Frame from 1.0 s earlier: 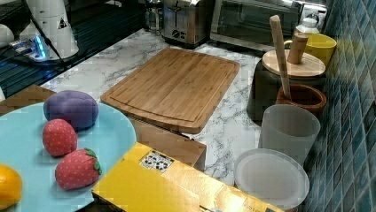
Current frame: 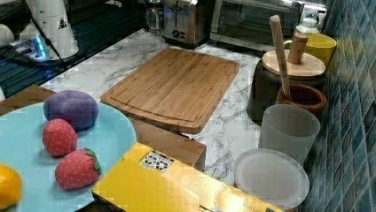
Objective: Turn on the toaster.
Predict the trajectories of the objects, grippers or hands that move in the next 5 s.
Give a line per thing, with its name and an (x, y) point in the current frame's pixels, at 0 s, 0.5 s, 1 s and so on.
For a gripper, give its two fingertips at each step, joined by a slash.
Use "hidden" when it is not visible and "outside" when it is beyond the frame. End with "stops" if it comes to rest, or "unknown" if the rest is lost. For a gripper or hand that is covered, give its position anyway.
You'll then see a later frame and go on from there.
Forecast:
black toaster lever: (175, 9) (175, 9) (175, 9) (175, 9) (175, 9) (175, 9) (175, 9) (175, 9) (175, 10) (174, 15) (174, 19)
black robot gripper: outside outside outside outside outside outside (170, 13)/(174, 14) (170, 13)/(174, 14) (169, 13)/(174, 15) (166, 21)/(170, 23) (163, 29)/(167, 31)

